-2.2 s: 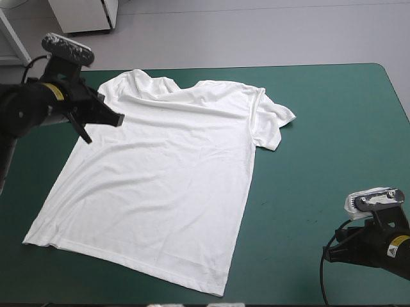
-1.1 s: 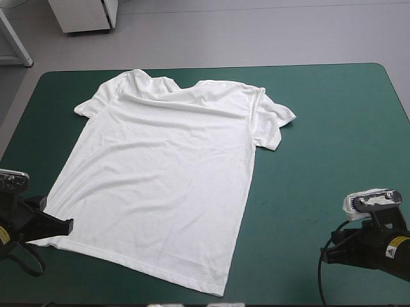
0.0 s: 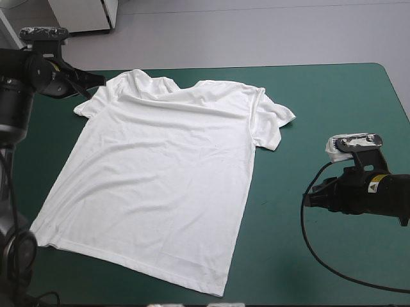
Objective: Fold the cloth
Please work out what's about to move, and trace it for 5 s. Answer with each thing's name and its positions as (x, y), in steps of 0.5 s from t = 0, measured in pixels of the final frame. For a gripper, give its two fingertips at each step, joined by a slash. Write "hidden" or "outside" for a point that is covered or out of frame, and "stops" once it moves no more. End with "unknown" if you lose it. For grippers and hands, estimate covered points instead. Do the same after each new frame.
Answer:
left gripper: (74, 90)/(81, 91) (66, 102)/(77, 103) (64, 117)/(80, 119) (69, 132)/(85, 136) (79, 138)/(86, 140) (84, 138)/(86, 139) (84, 138)/(86, 139) (84, 138)/(86, 139) (84, 138)/(86, 139) (84, 138)/(86, 139) (86, 123)/(88, 125)
right gripper: (314, 191)/(318, 189) (311, 183)/(315, 182) (309, 178)/(313, 177) (308, 177)/(312, 176) (308, 177)/(312, 175) (292, 161)/(303, 161) (269, 154)/(285, 153) (247, 156)/(265, 153) (240, 165)/(259, 161) (233, 169)/(242, 167) (238, 165)/(241, 164)

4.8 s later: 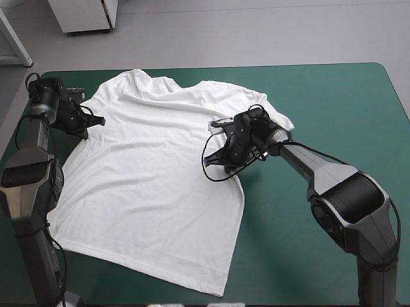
white T-shirt: (161, 173) (171, 161) (190, 139) (213, 118) (216, 117) (219, 117) (217, 145) (218, 174) (218, 184) stops
left gripper: (84, 138)/(86, 139) (88, 104)/(90, 105) (88, 62)/(90, 63) (72, 44)/(75, 46) (96, 83)/(98, 84) (119, 121)/(121, 123) (117, 173)/(120, 174) (113, 214)/(115, 215) (110, 222)/(115, 223) (103, 203)/(118, 205) (101, 195)/(119, 198)
right gripper: (228, 171)/(231, 171) (251, 156)/(255, 155) (285, 123)/(288, 122) (334, 70)/(338, 68) (317, 94)/(320, 93) (300, 119)/(303, 118) (304, 182)/(307, 181) (308, 226)/(311, 225) (311, 230)/(318, 229) (319, 202)/(334, 202) (327, 186)/(346, 186)

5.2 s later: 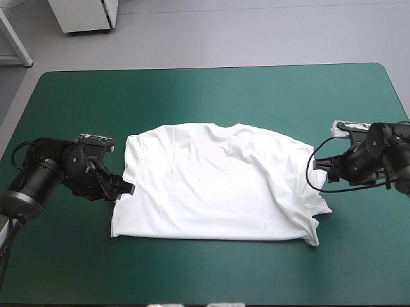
left gripper: (101, 195)/(119, 198) (103, 194)/(119, 197) (104, 193)/(119, 195) (105, 190)/(120, 193) (105, 189)/(120, 192) (105, 189)/(120, 192) (105, 189)/(120, 192) (105, 189)/(120, 192) (94, 213)/(112, 215) (95, 230)/(115, 232) (108, 231)/(120, 232)
right gripper: (329, 182)/(350, 184) (322, 166)/(342, 168) (320, 171)/(334, 172) (324, 167)/(328, 168) (318, 145)/(321, 146) (272, 150)/(275, 150) (254, 157)/(261, 157) (258, 163)/(271, 162) (294, 173)/(310, 173) (309, 201)/(325, 201) (310, 201)/(327, 201)

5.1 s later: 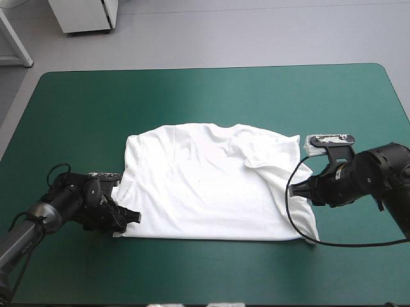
white T-shirt: (215, 184) (215, 184) (215, 184) (215, 184) (214, 183) (215, 168) (217, 150) (218, 144) stops
left gripper: (110, 231)/(120, 232) (120, 230)/(122, 232) (120, 230)/(122, 232) (120, 230)/(122, 232) (119, 224)/(121, 225) (125, 186)/(128, 187) (134, 141)/(136, 142) (140, 126)/(144, 127) (137, 121)/(148, 122) (156, 121)/(170, 123) (184, 133)/(194, 135)
right gripper: (311, 201)/(327, 201) (310, 211)/(327, 211) (306, 229)/(323, 228) (307, 240)/(315, 240) (303, 231)/(306, 231) (300, 190)/(303, 190) (298, 141)/(301, 141) (293, 127)/(297, 127) (288, 118)/(300, 119) (291, 112)/(307, 113) (301, 115)/(317, 117)

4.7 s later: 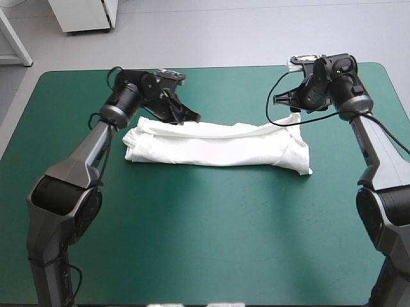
white T-shirt: (218, 144) (218, 144) (218, 144) (218, 144) (218, 143) (214, 139) (211, 135) (208, 131) (204, 129) (184, 131) (169, 139)
left gripper: (168, 123)/(181, 125) (193, 138)/(201, 140) (217, 153)/(220, 154) (217, 153)/(220, 154) (217, 153)/(220, 154) (217, 153)/(221, 154) (218, 153)/(221, 154) (210, 153)/(214, 154) (163, 167)/(167, 168) (98, 214)/(102, 215) (85, 228)/(89, 228)
right gripper: (293, 112)/(309, 113) (305, 117)/(321, 119) (315, 123)/(332, 126) (291, 145)/(313, 151) (282, 149)/(299, 153) (272, 138)/(284, 141) (263, 127)/(269, 129) (255, 118)/(259, 119) (251, 114)/(254, 115) (197, 118)/(200, 120) (154, 141)/(158, 143)

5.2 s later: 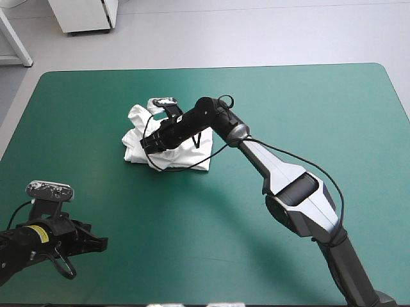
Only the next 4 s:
white T-shirt: (167, 142) (162, 145) (160, 146) (160, 146) (160, 146) (162, 147) (207, 148) (288, 151) (350, 156)
right gripper: (146, 150)/(149, 151) (145, 144)/(157, 145) (169, 136)/(182, 135) (187, 139)/(200, 137) (194, 157)/(208, 155) (200, 164)/(207, 162) (247, 162)/(251, 161) (332, 161)/(336, 161) outside

